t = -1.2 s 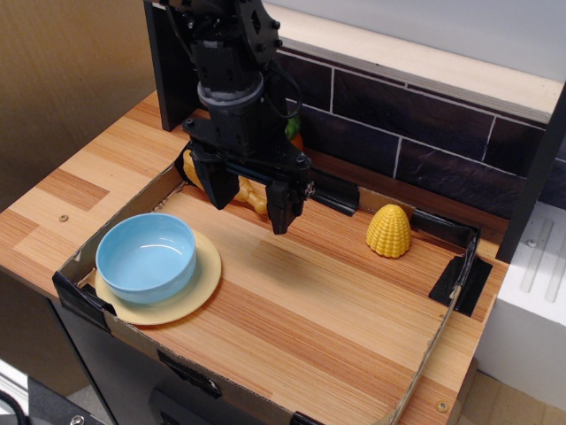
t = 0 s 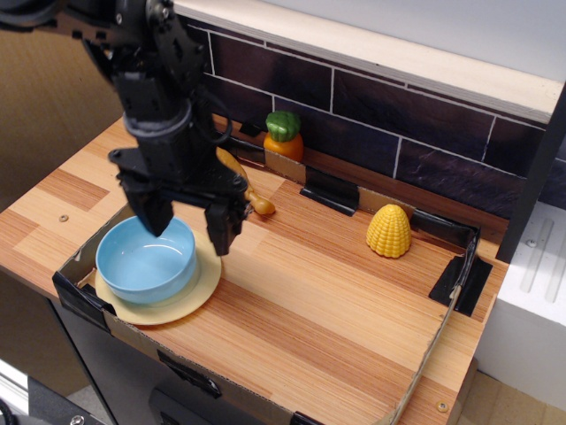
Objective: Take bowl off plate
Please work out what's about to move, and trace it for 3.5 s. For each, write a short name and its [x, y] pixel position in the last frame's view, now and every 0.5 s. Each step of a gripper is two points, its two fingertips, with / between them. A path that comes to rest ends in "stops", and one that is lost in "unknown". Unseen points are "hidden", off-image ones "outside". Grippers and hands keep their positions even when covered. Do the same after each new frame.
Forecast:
light blue bowl: [146, 259] [142, 258] [139, 257] [155, 254] [185, 251] [275, 289] [308, 297] [317, 298]
black robot gripper: [157, 236]/[222, 255] [160, 251]/[208, 266] [163, 267]/[193, 276] [186, 269]/[207, 276] [222, 261]/[241, 267] [310, 302]/[330, 308] [337, 318]/[367, 326] [316, 297]/[385, 315]

